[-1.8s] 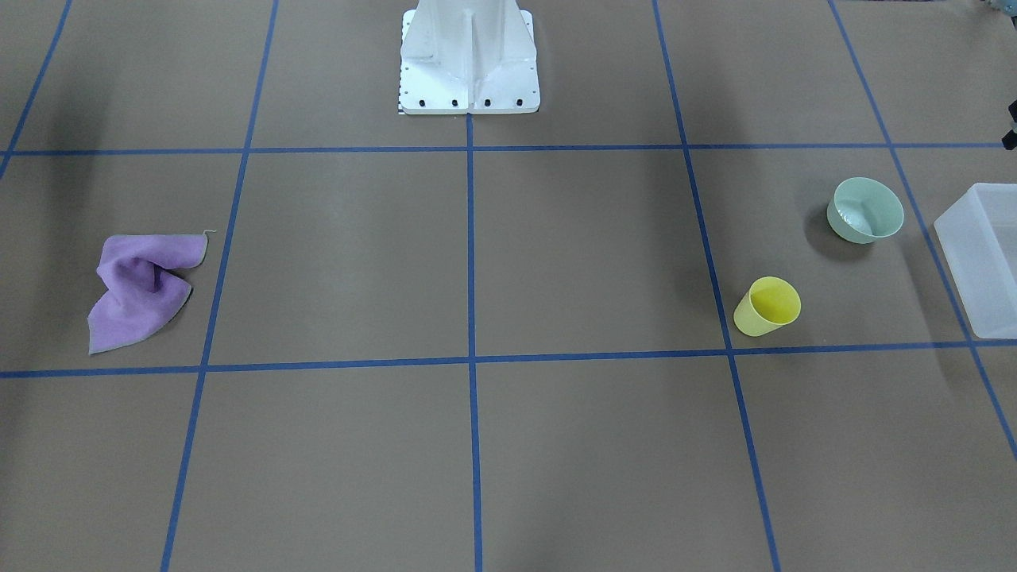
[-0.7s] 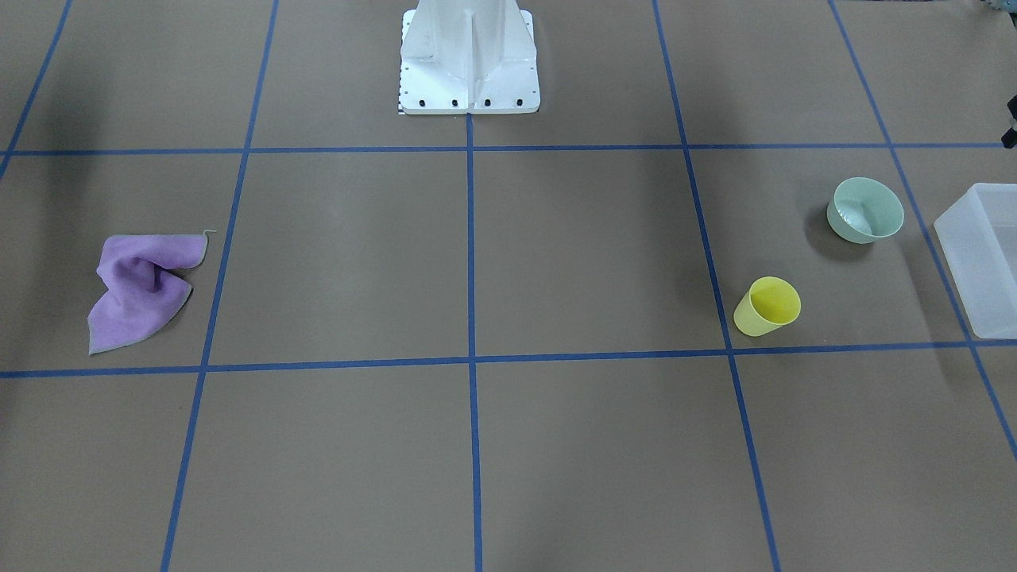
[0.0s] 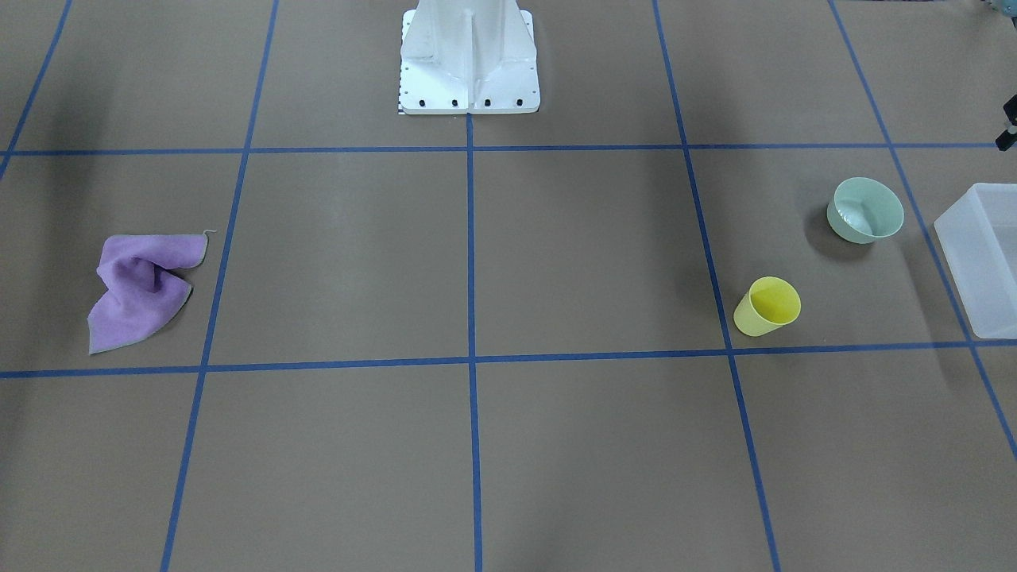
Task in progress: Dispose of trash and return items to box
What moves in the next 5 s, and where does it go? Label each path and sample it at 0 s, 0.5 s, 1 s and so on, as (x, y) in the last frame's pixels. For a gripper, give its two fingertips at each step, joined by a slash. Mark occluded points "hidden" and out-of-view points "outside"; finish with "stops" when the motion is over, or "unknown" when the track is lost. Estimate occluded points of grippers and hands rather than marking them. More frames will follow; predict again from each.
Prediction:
robot's left gripper: outside/(1004, 150) (1012, 173)/(954, 169) (917, 192)/(865, 193) (885, 207)/(836, 209) (864, 207)/(817, 211) (846, 214)/(818, 216) (820, 208)/(819, 208) (861, 187)/(860, 187) (1008, 194)/(1007, 194) outside outside
robot's right gripper: outside outside outside outside outside outside outside outside (22, 209)/outside (88, 223)/(24, 238) (137, 245)/(76, 257)

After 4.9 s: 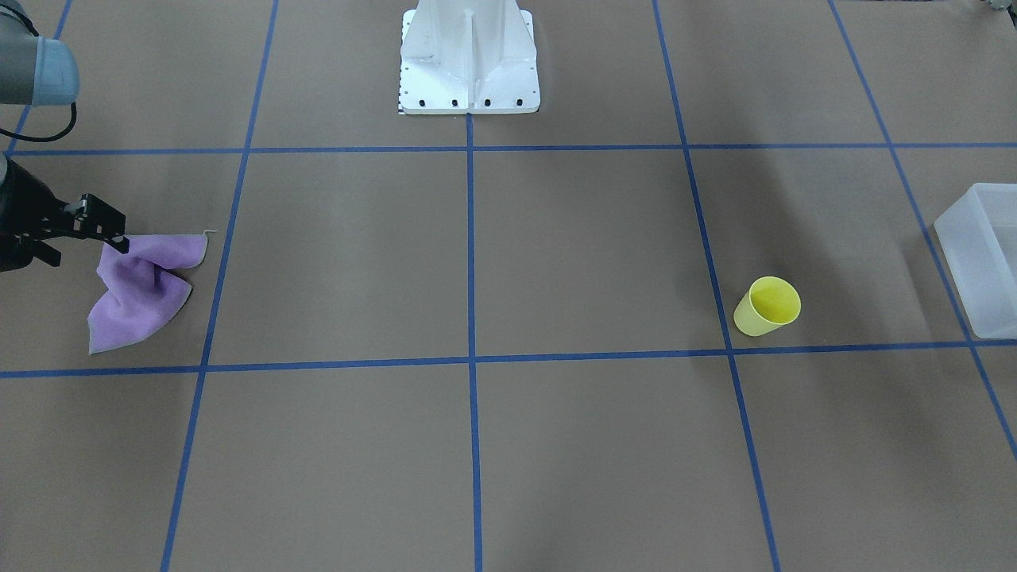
robot's left gripper: outside outside outside outside outside outside outside outside outside/(996, 247) (885, 254)/(835, 263) (838, 279)/(789, 291)
robot's right gripper: (132, 244)/(70, 256) (153, 247)/(93, 258) (168, 258)/(108, 268) (163, 265)/(112, 273) (126, 272)/(123, 272) outside outside outside outside outside outside

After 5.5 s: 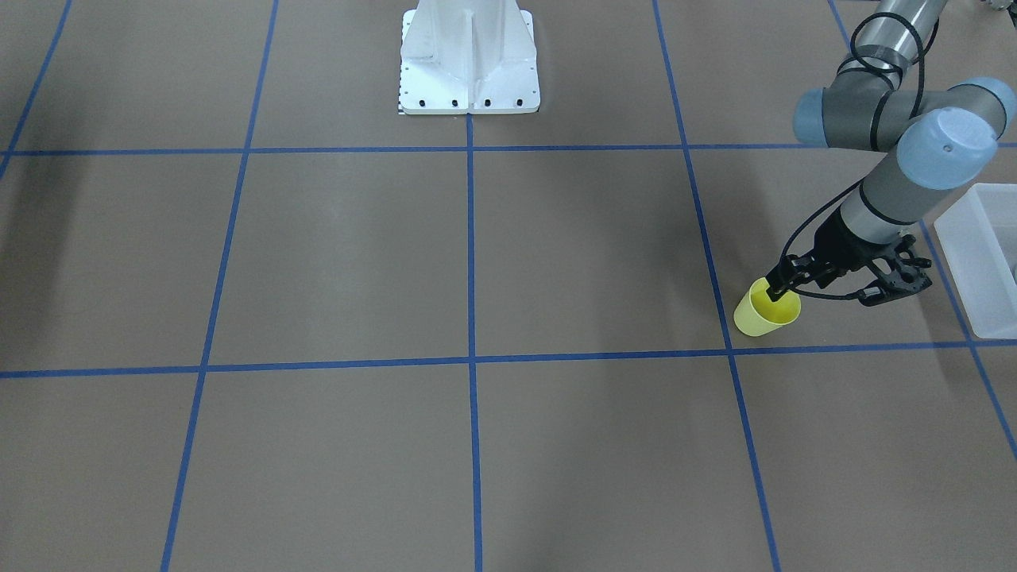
yellow cup: (768, 307) (768, 307) (819, 288) hidden hidden hidden hidden hidden hidden hidden hidden
robot's left gripper: (819, 286)/(772, 297) (791, 292)/(774, 296) (803, 283)/(801, 283) (965, 264)/(963, 264) outside outside outside outside outside outside outside

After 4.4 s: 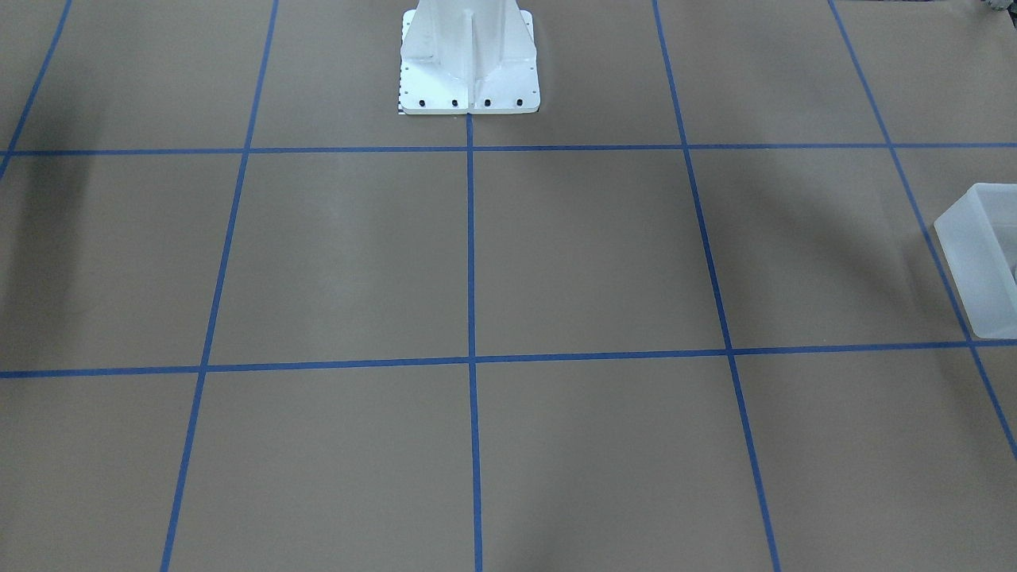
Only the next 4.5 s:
robot's left gripper: outside outside outside outside outside/(994, 187) outside/(988, 190) outside/(988, 192) stops

